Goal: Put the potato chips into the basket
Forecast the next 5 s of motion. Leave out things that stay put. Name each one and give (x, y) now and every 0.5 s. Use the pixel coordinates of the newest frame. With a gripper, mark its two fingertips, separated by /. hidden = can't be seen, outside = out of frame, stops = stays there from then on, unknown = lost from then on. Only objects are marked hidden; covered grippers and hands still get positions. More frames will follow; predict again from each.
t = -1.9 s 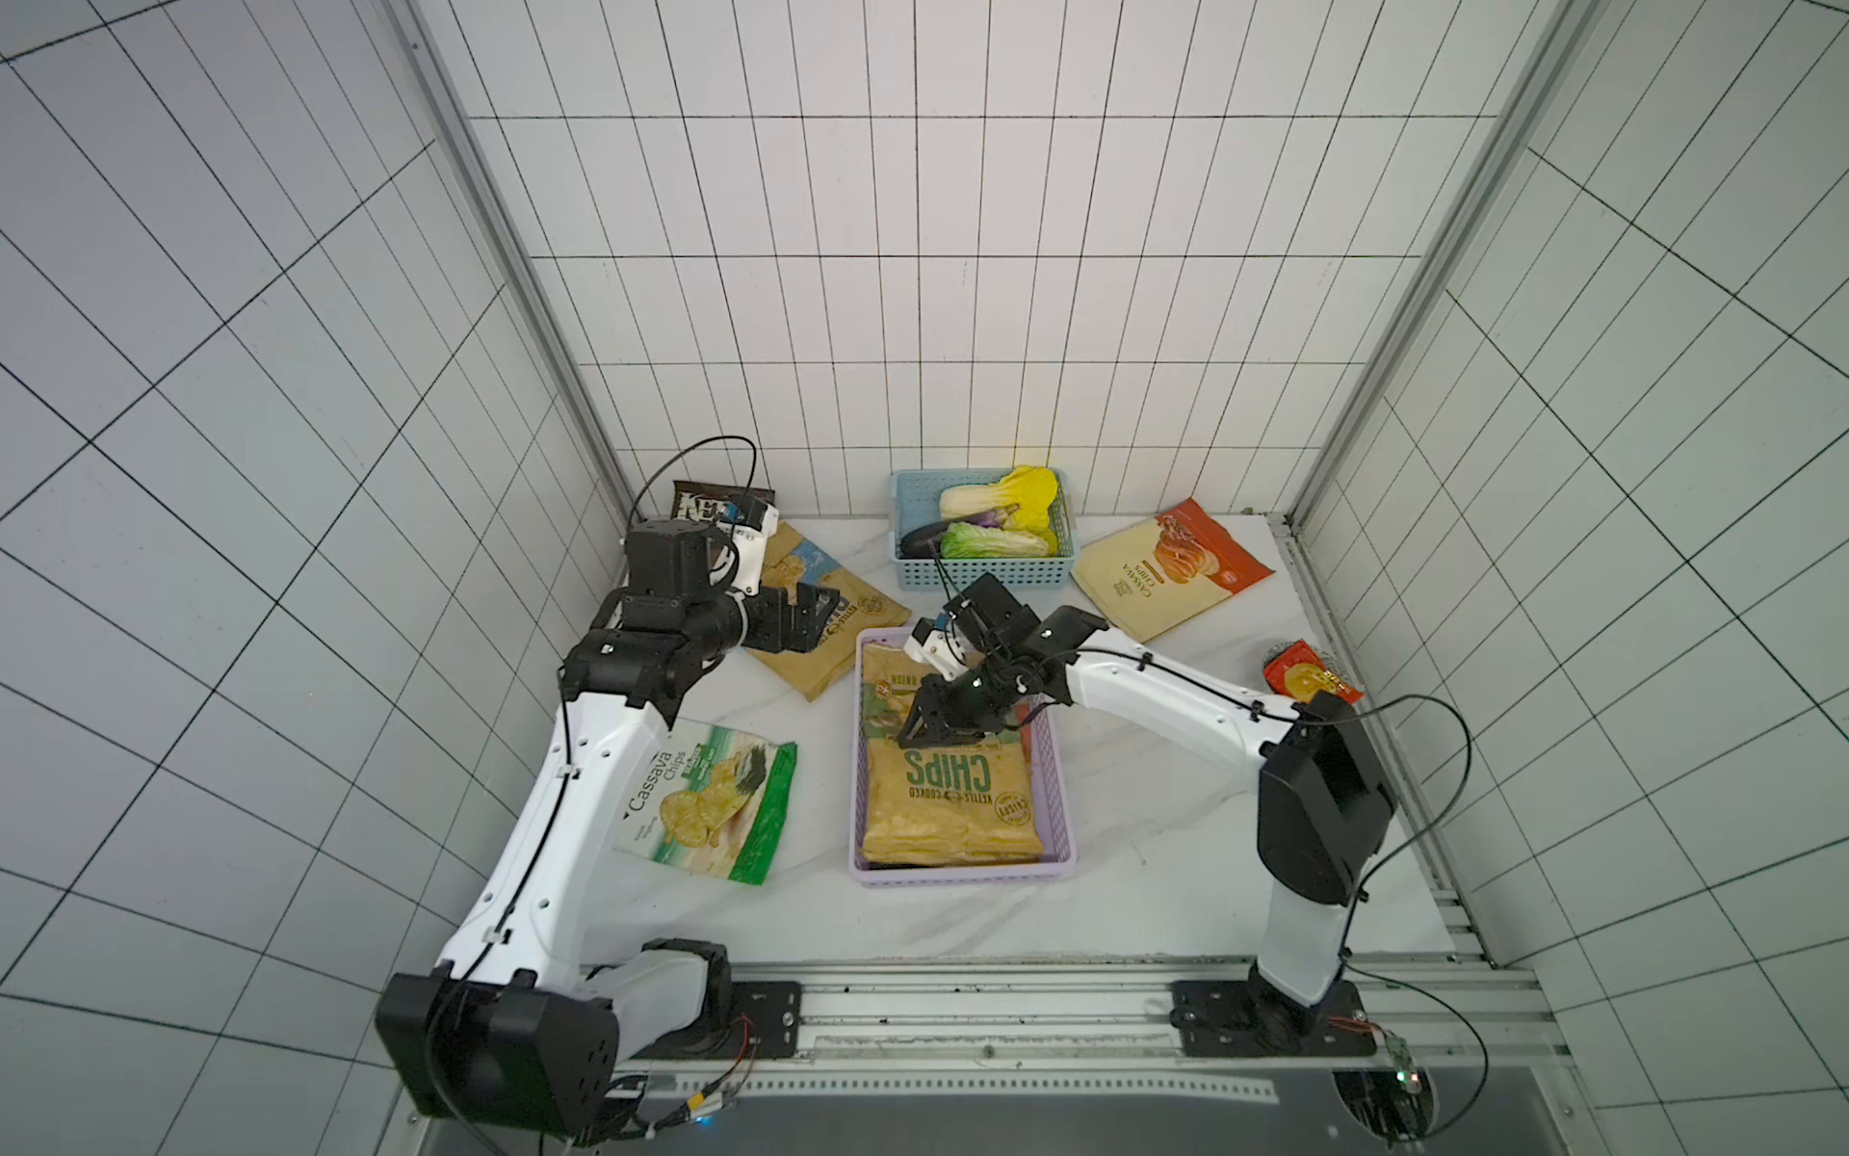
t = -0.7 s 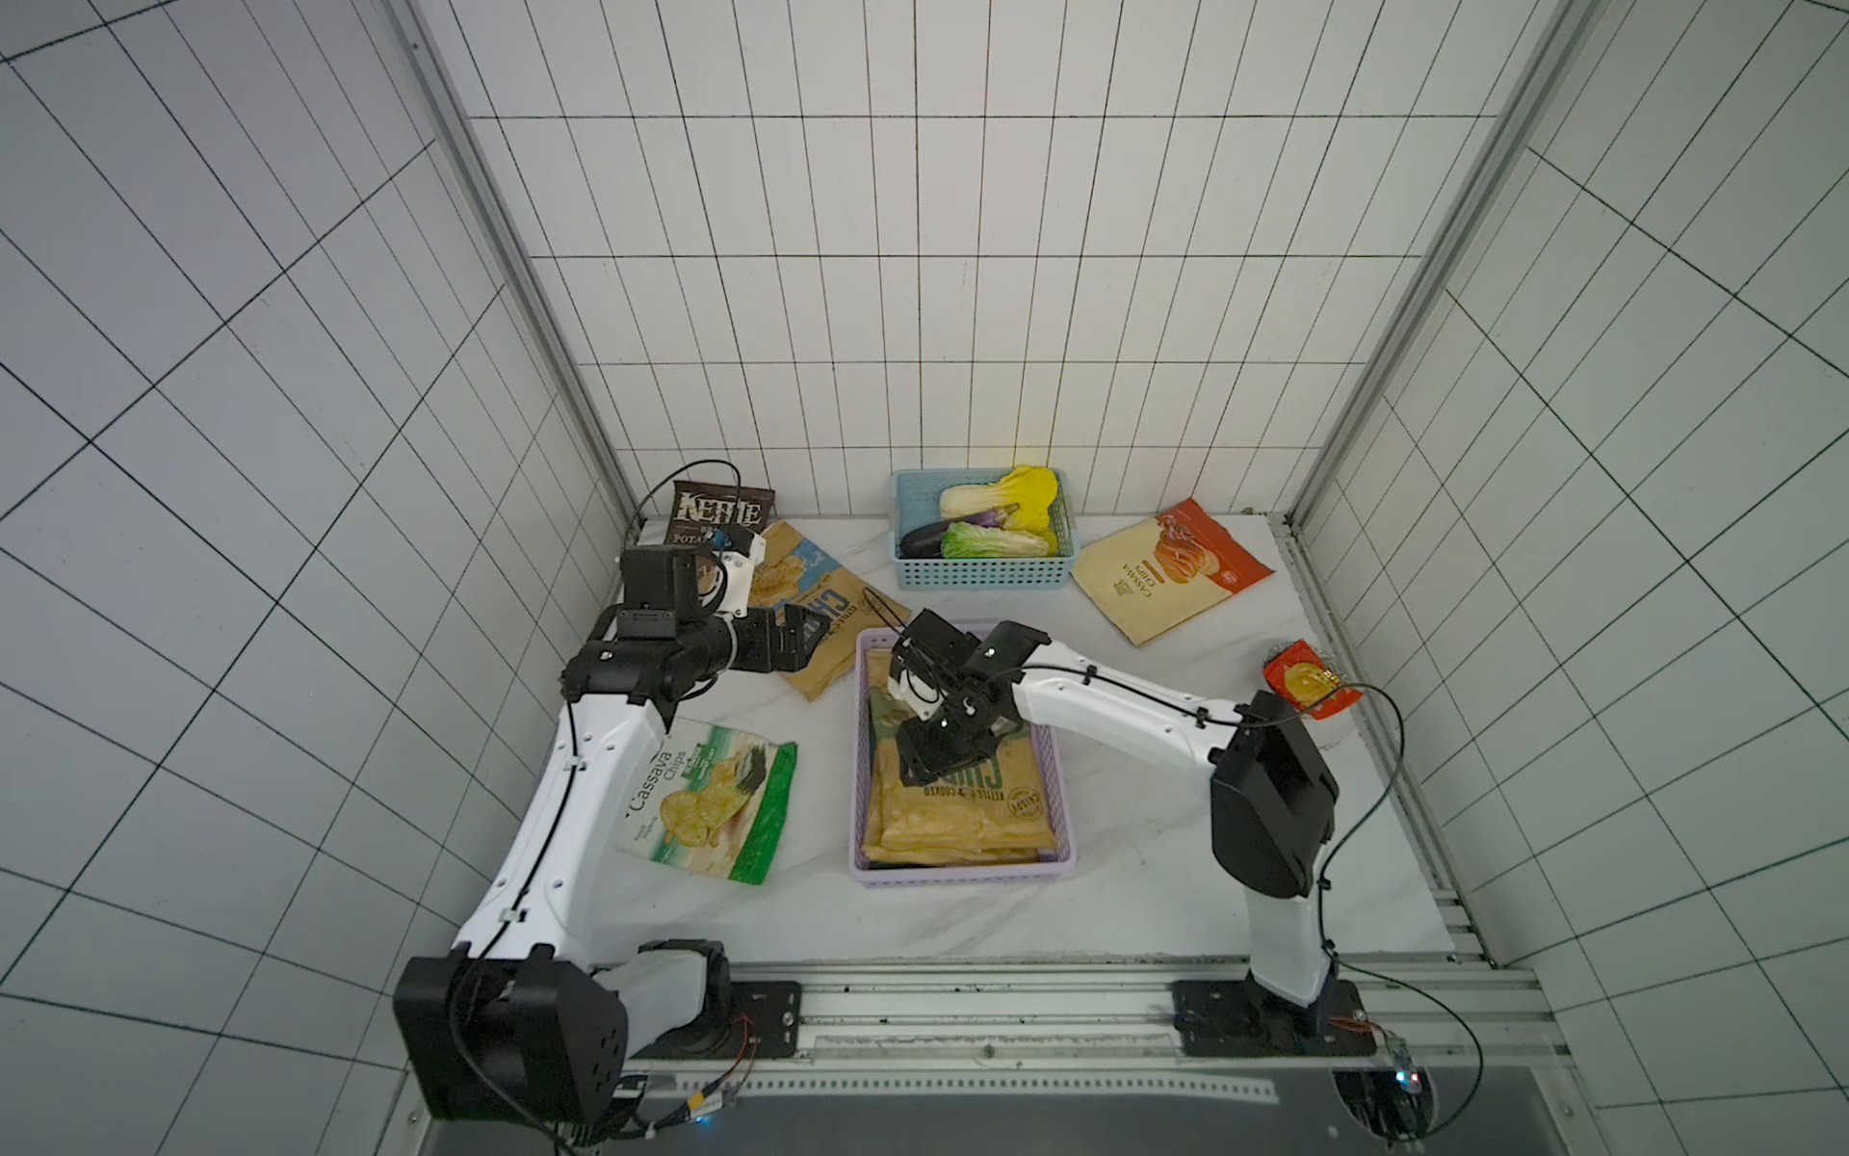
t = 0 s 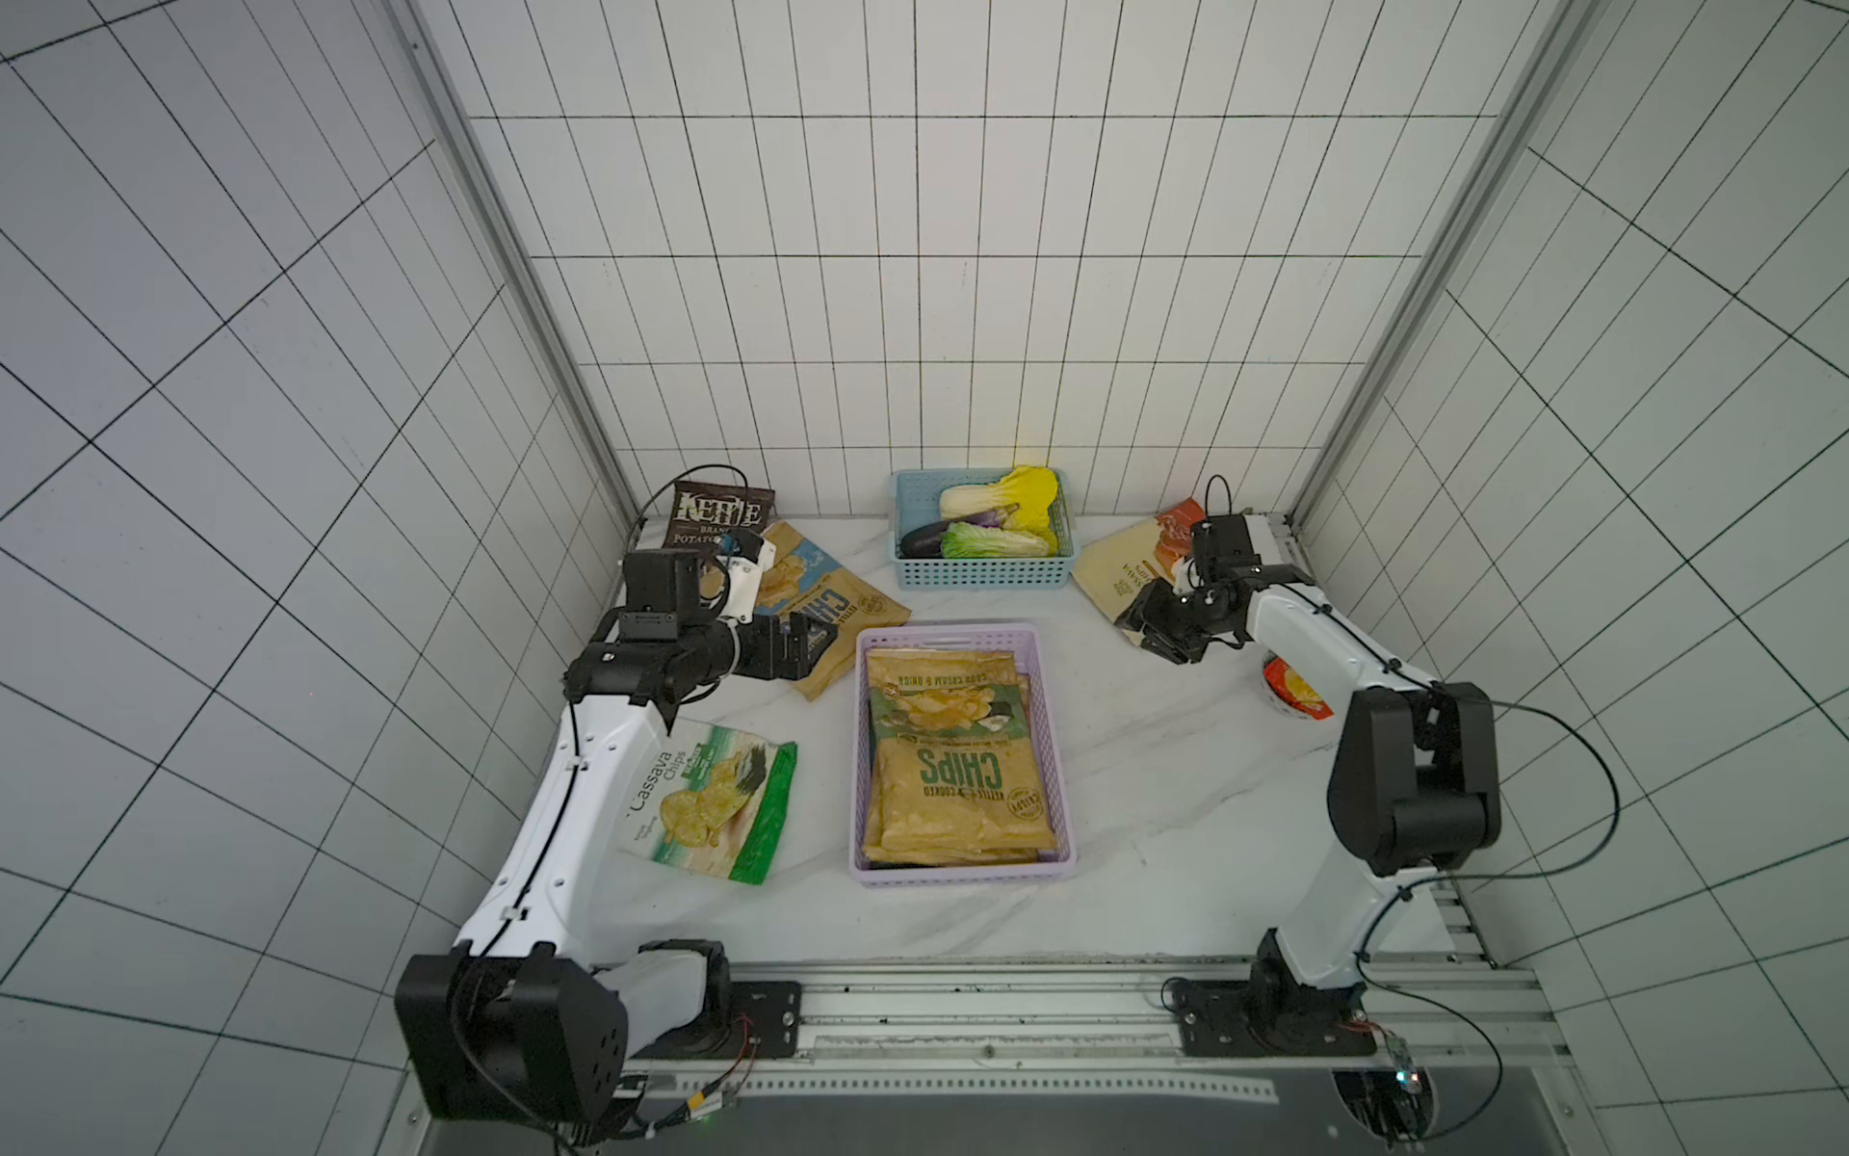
cream and orange cassava chip bag: (1167, 569) (1167, 569) (1167, 564) (1167, 559) (1170, 560) (1193, 558) (1186, 538) (1163, 522) (1093, 514) (988, 587) (944, 587)
robot's left gripper: (767, 624)/(829, 632) (769, 625)/(830, 634) (769, 625)/(830, 634) (769, 625)/(830, 633) (769, 626)/(830, 634) (769, 626)/(830, 634) (770, 626)/(831, 634) (787, 625)/(848, 638) (825, 580)/(881, 611) (834, 553)/(880, 601) (855, 581)/(857, 582)
robot's right gripper: (1115, 621)/(1140, 641) (1140, 625)/(1161, 649) (1130, 606)/(1145, 631) (1127, 597)/(1136, 618) (1136, 609)/(1137, 610) (1188, 558)/(1189, 559) (1198, 491)/(1198, 492) (1202, 447)/(1202, 448) (1123, 444)/(1123, 445) (1011, 505)/(1011, 506) (976, 517)/(976, 518)

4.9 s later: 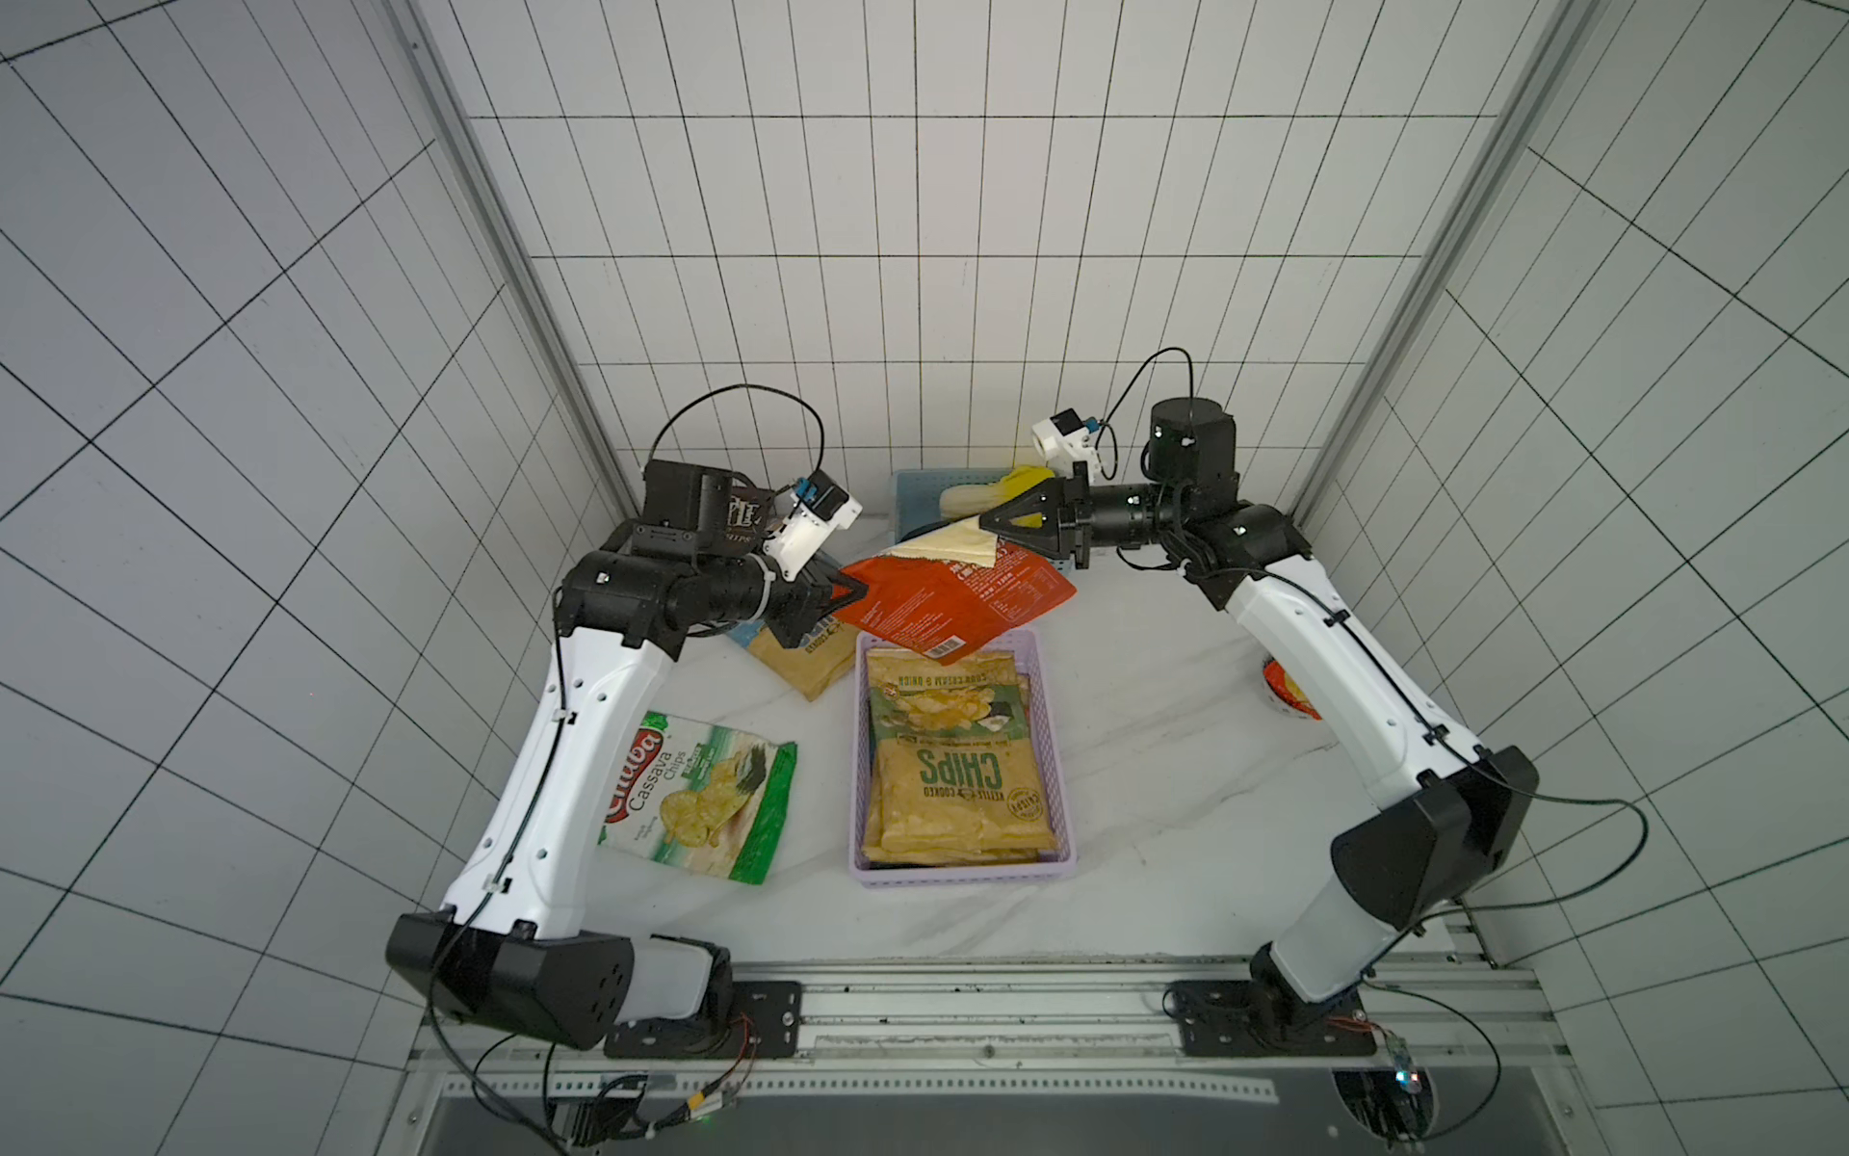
cream and orange cassava chip bag: (953, 587) (918, 587) (910, 590) (932, 590) (946, 592) (945, 599) (945, 629) (952, 693) (961, 764) stops
robot's left gripper: (859, 587)/(861, 590) (843, 534)/(844, 535) (863, 532)/(864, 533) (884, 528)/(885, 529) (895, 534)/(897, 535) (897, 533)/(898, 534) (903, 559)/(904, 560) (900, 688)/(901, 690) (878, 748)/(896, 817) (831, 687)/(879, 721) (769, 662)/(830, 674)
robot's right gripper: (979, 521)/(980, 522) (966, 543)/(966, 545) (976, 549)/(976, 550) (994, 549)/(994, 550) (1012, 547)/(1013, 548) (1008, 552)/(1009, 553) (1011, 584)/(1011, 585) (1024, 652)/(1031, 667) (1072, 669)/(1087, 685) (972, 767)/(993, 767) (944, 808)/(968, 805)

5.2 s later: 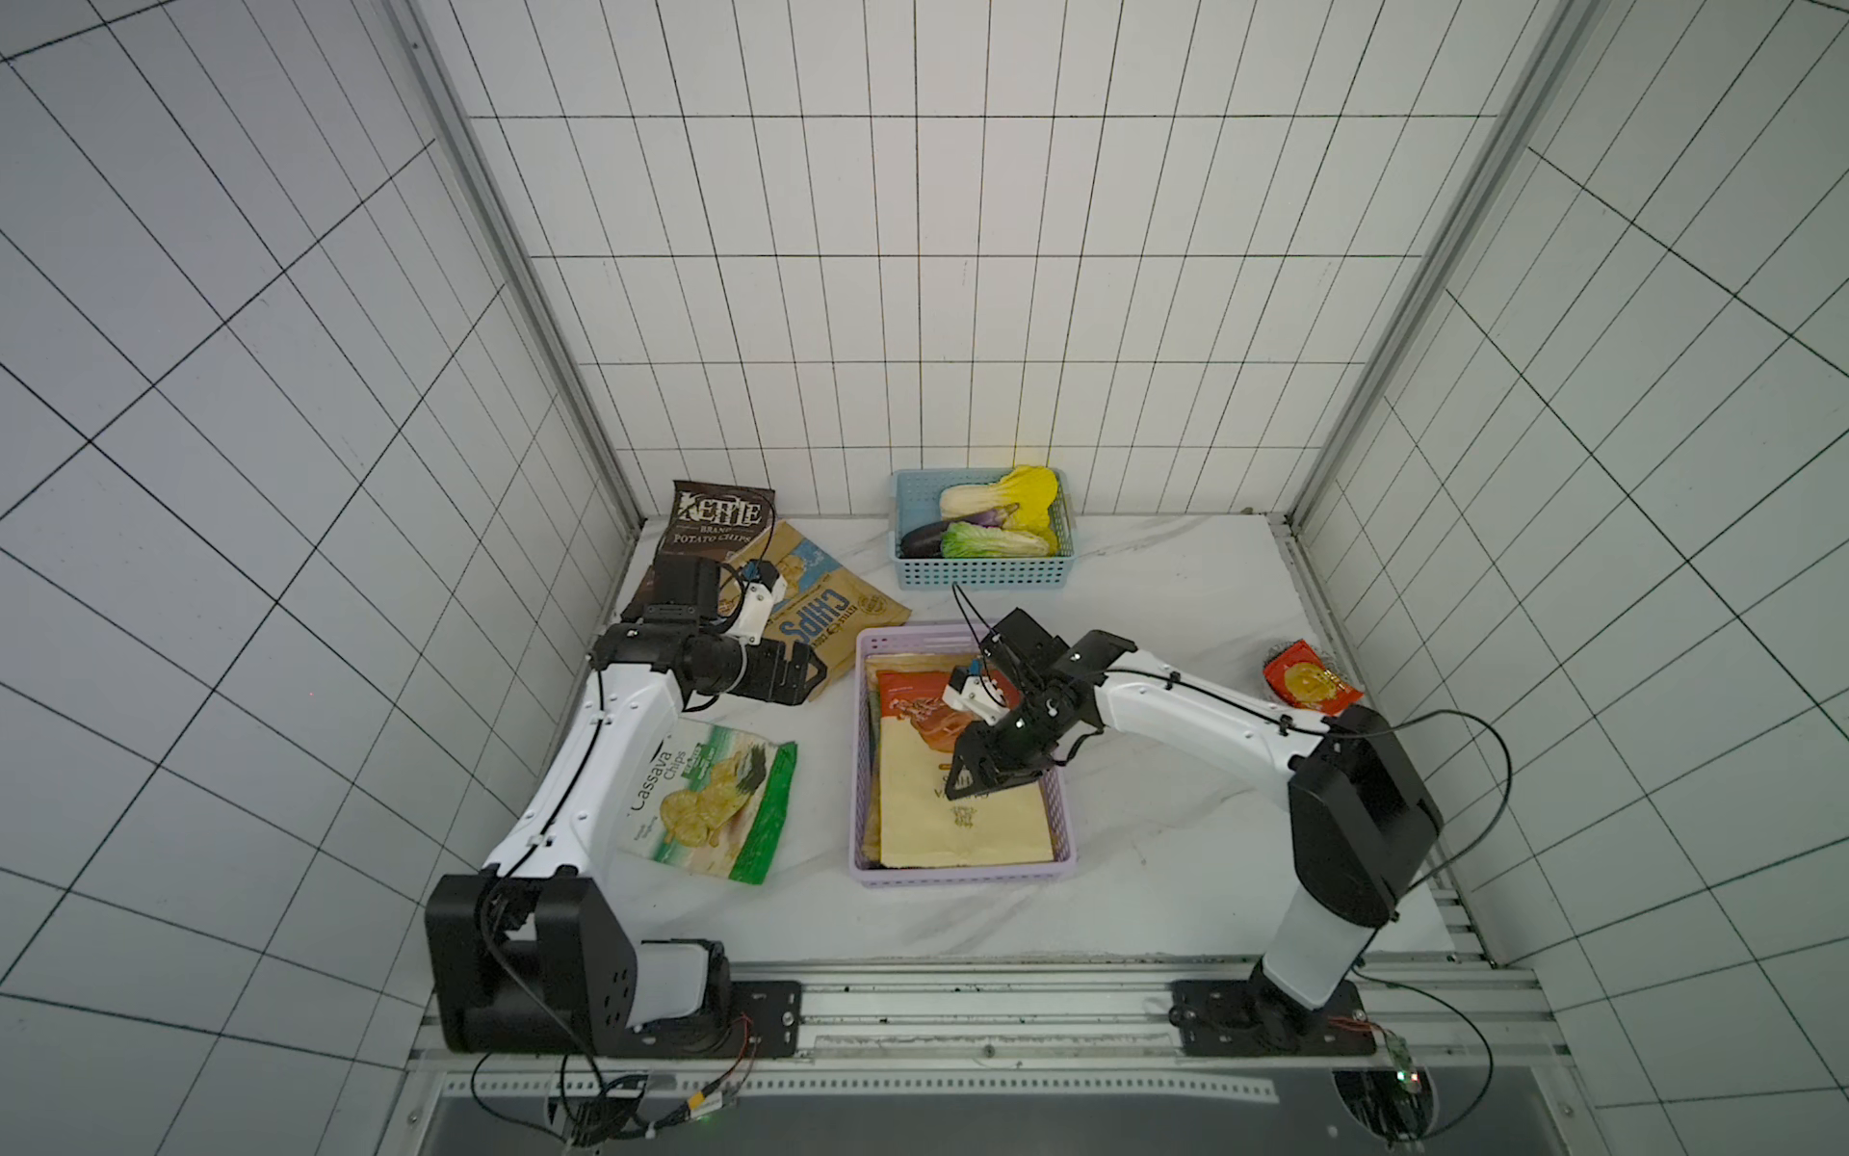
green and white Chuba chip bag: (679, 792) (679, 792) (679, 792) (679, 792) (660, 789) (670, 765) (711, 687) (786, 650) (924, 625) (975, 624) (967, 639)
robot's left gripper: (755, 661)/(818, 673) (744, 646)/(801, 660) (763, 783)/(809, 825) (748, 803)/(784, 849) (737, 833)/(739, 836) (736, 767)/(738, 769) (703, 665)/(704, 666) (749, 583)/(751, 585) (897, 552)/(898, 554) (962, 544)/(963, 546) (952, 594)/(952, 595)
robot's right gripper: (949, 793)/(975, 789) (993, 708)/(1020, 706) (1031, 704)/(1059, 705) (1053, 688)/(1081, 691) (1052, 688)/(1079, 692) (1048, 689)/(1075, 694) (1049, 676)/(1075, 680) (1047, 656)/(1070, 659) (1064, 644)/(1089, 649) (1080, 646)/(1105, 652) (1086, 645)/(1111, 651)

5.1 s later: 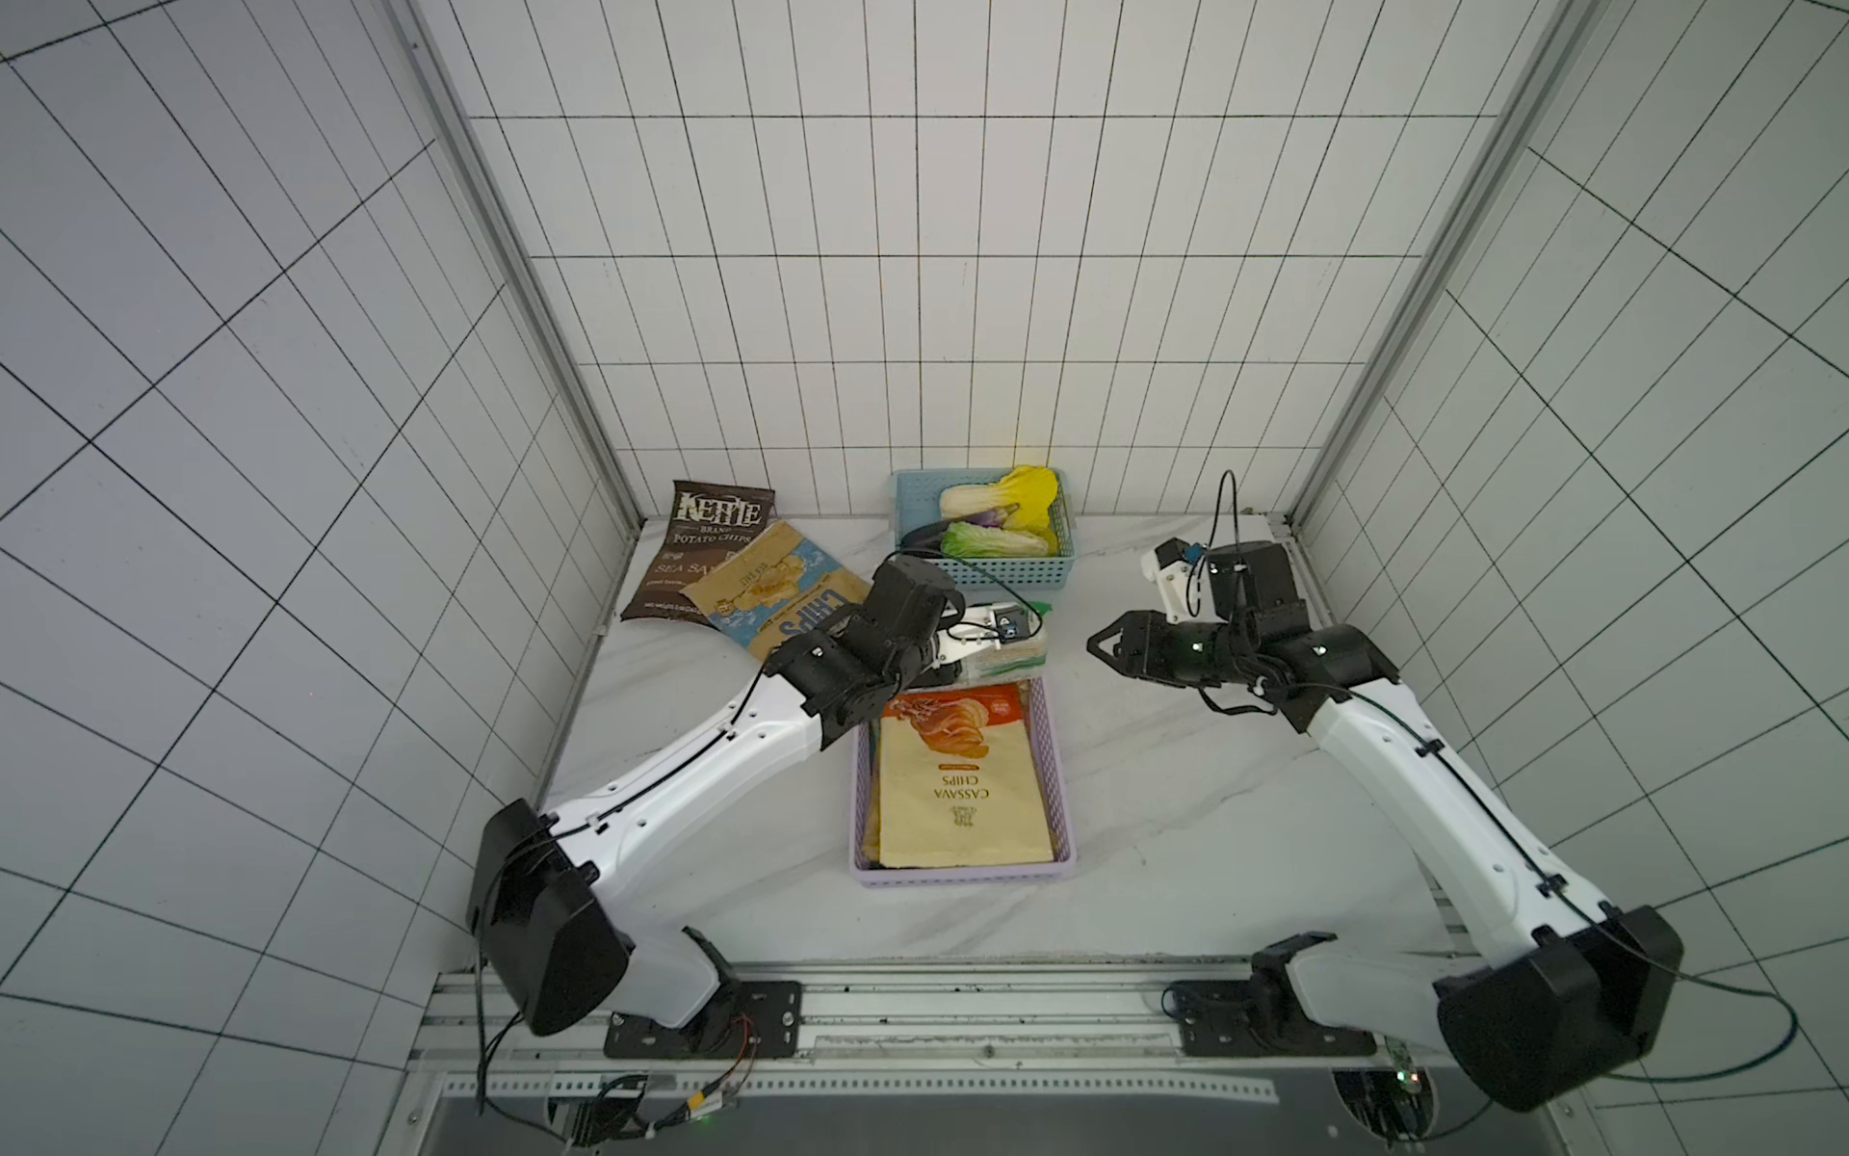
green and white Chuba chip bag: (965, 642) (964, 707) (962, 746) stops
robot's left gripper: (945, 615)/(946, 617) (936, 747)/(937, 749) (925, 752)/(925, 842) (896, 765)/(910, 814) (895, 795)/(909, 841) (897, 783)/(916, 836) (798, 604)/(853, 646) (767, 656)/(813, 699) (780, 658)/(821, 698) (781, 660)/(821, 698) (795, 676)/(796, 677)
robot's right gripper: (1089, 644)/(1114, 651) (1093, 644)/(1117, 651) (1058, 663)/(1082, 671) (977, 772)/(986, 772) (974, 814)/(979, 815) (985, 820)/(994, 821) (1016, 717)/(1031, 716) (1037, 720)/(1053, 722) stops

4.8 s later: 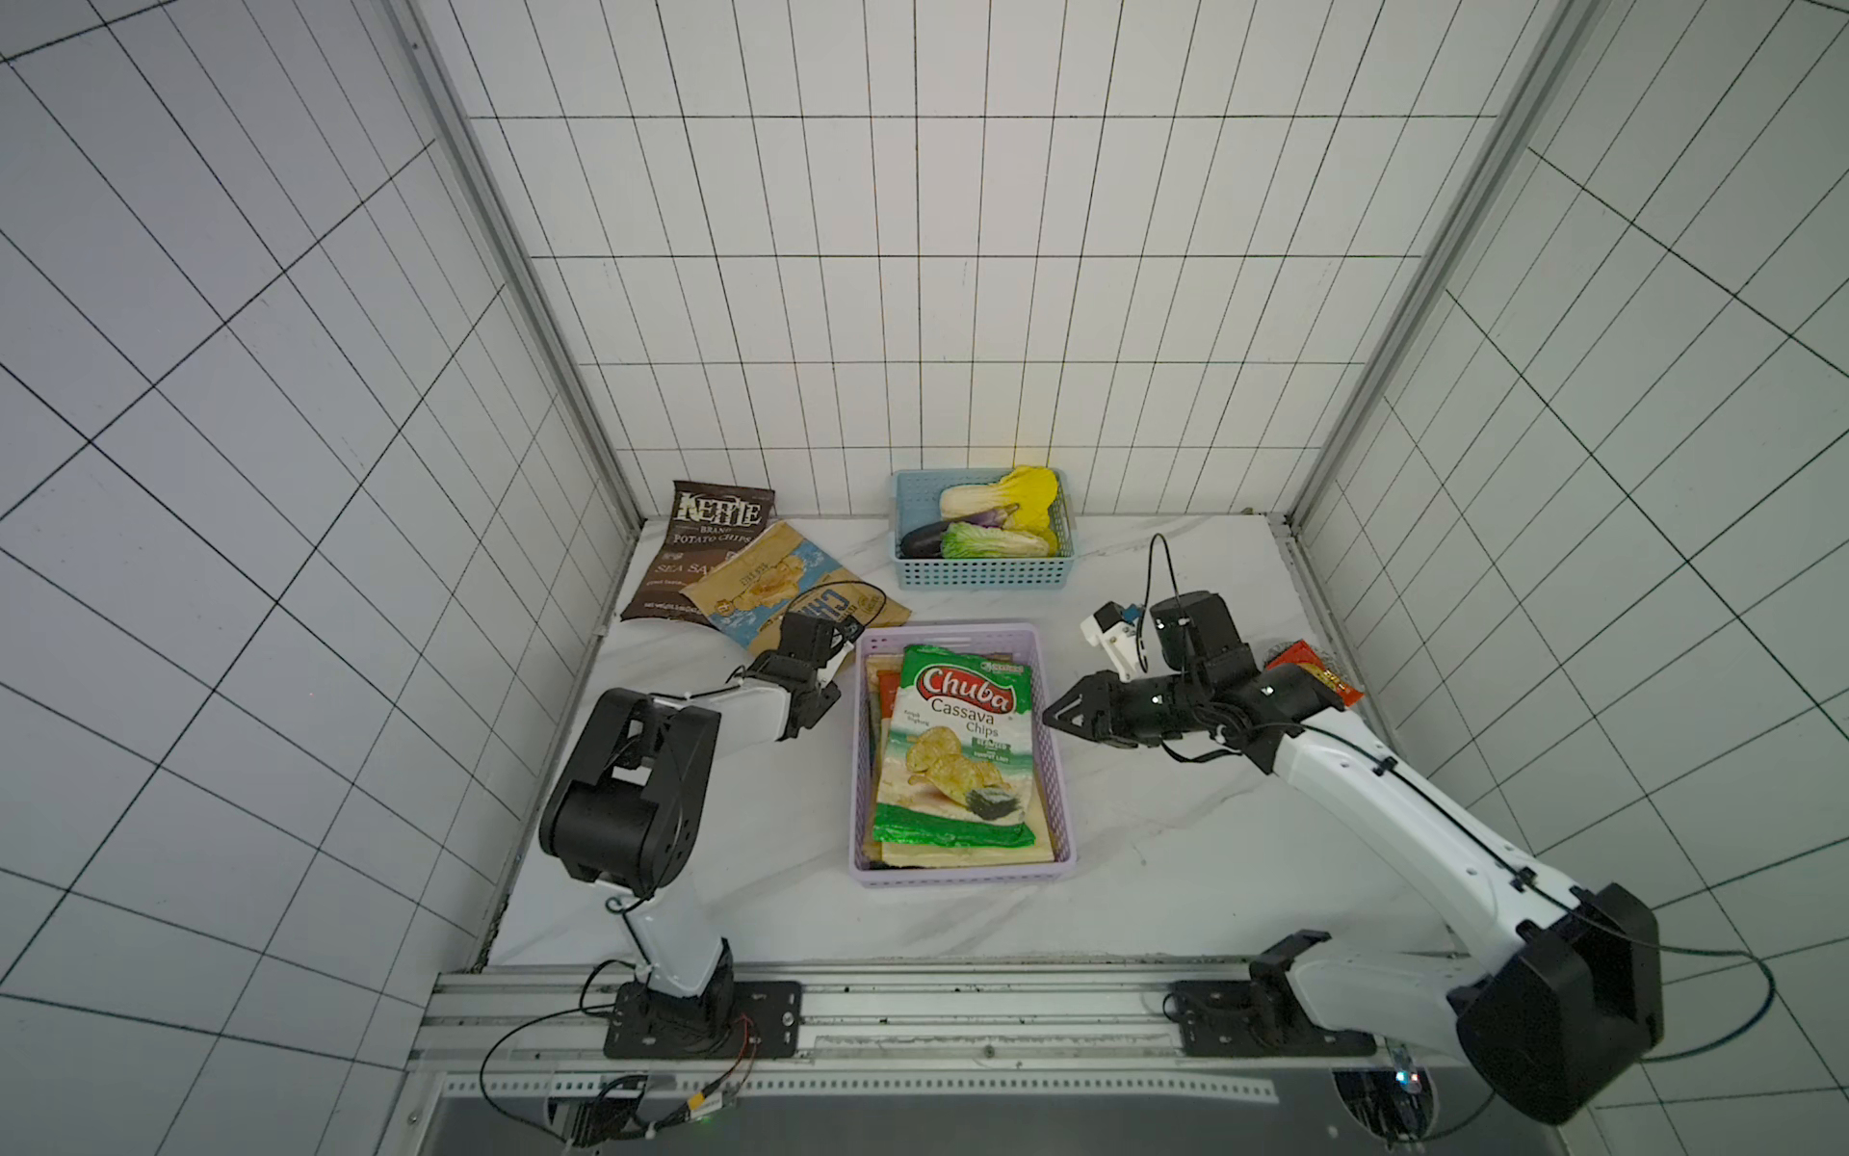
tan and blue chip bag: (795, 601) (806, 598) (808, 589) (874, 575) (952, 621) (992, 643) (998, 678) (970, 750) stops
robot's left gripper: (788, 668)/(810, 687) (780, 645)/(781, 646) (756, 556)/(757, 557) (798, 509)/(800, 511) (892, 557)/(894, 558) (932, 572)/(934, 573) (928, 634)/(930, 635) (899, 754)/(913, 778) (880, 754)/(903, 834) (896, 783)/(915, 834) (895, 799)/(916, 855)
robot's right gripper: (1044, 718)/(1059, 721) (1042, 717)/(1057, 722) (1039, 714)/(1054, 718) (1035, 710)/(1049, 714) (1034, 704)/(1048, 710) (1040, 698)/(1055, 705) (1050, 699)/(1066, 707) (1067, 706)/(1083, 711) (1027, 760)/(1044, 761) (981, 789)/(999, 789) (984, 794)/(1001, 794)

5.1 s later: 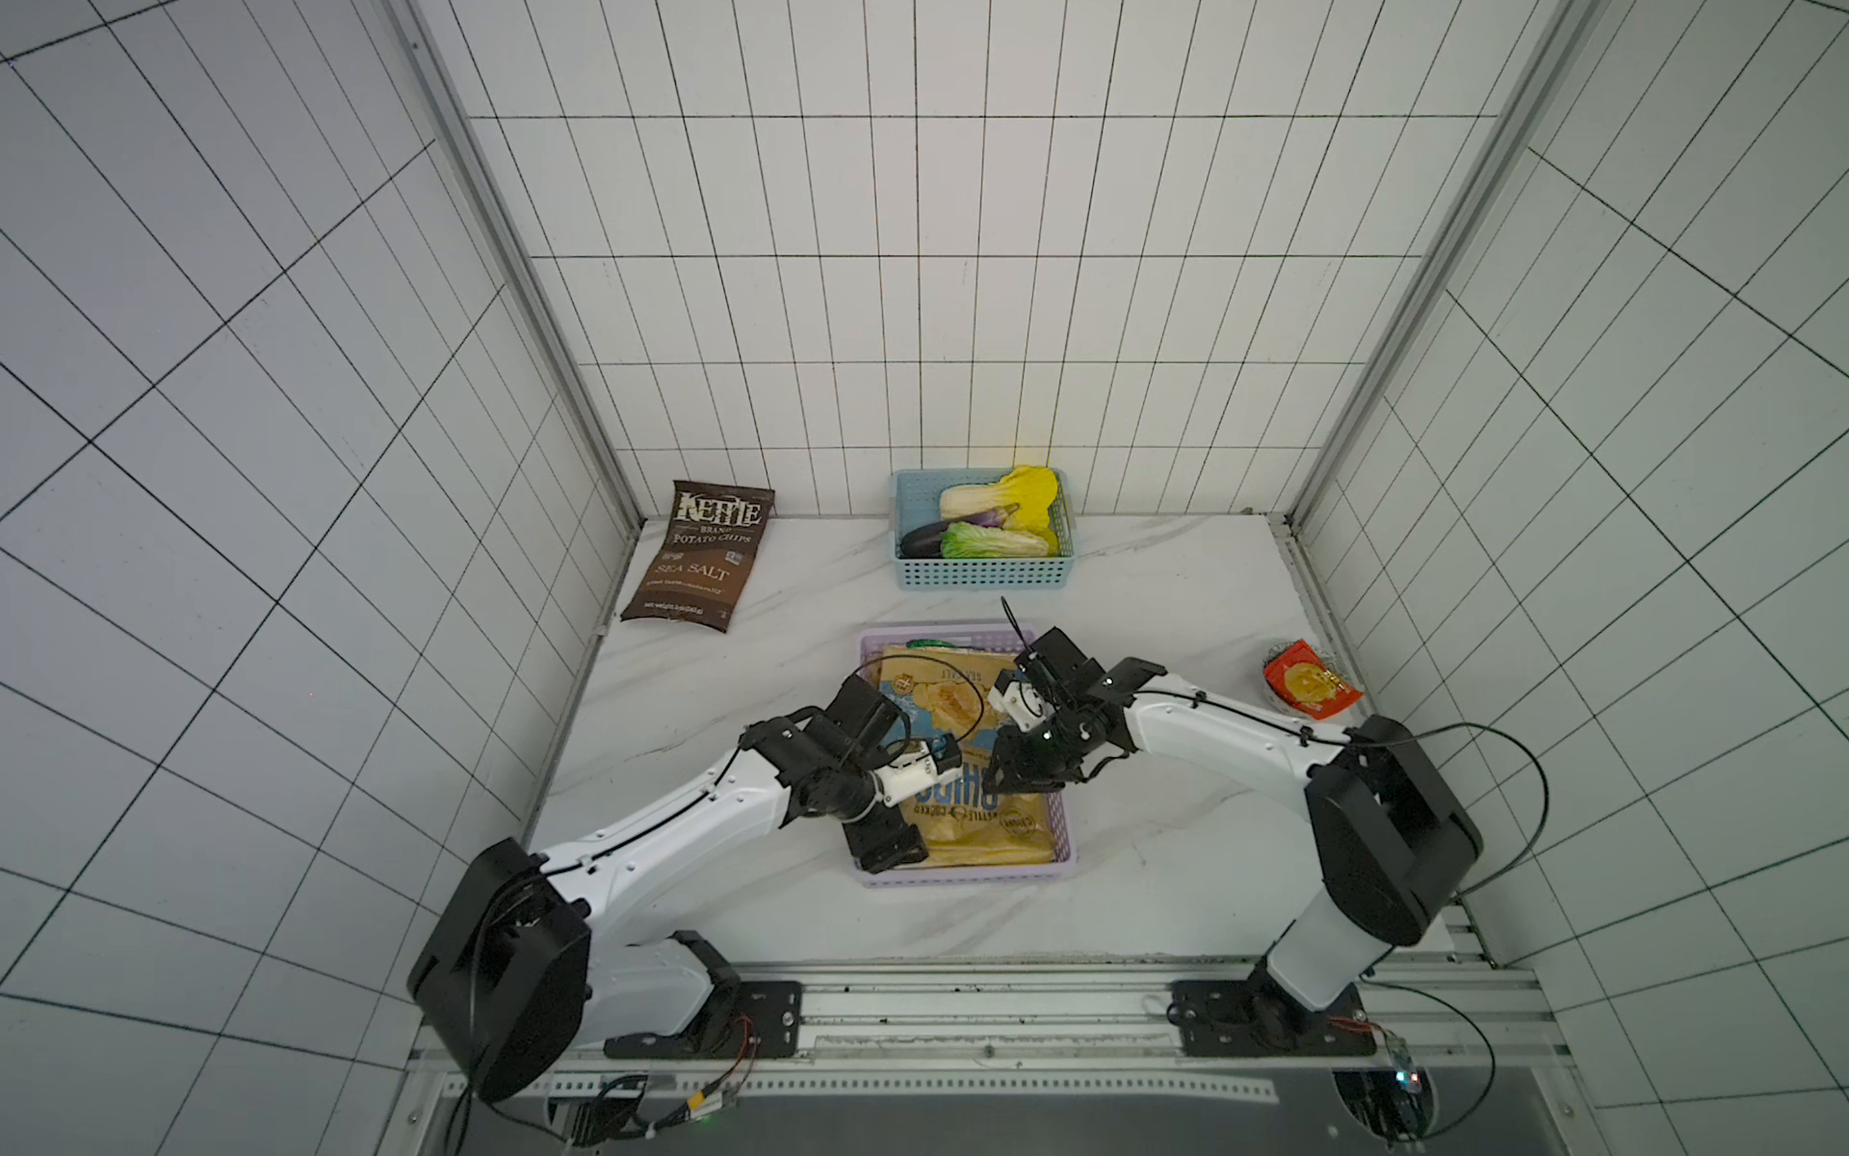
robot's left gripper: (897, 796)/(919, 852) (879, 730)/(913, 798) (737, 623)/(802, 618) (705, 635)/(740, 601) (690, 632)/(714, 593) (682, 648)/(702, 606) (690, 625)/(707, 586) (694, 623)/(708, 587) (700, 618)/(710, 591) stops
robot's right gripper: (986, 788)/(1004, 788) (1010, 751)/(1029, 748) (1045, 690)/(1065, 689) stops

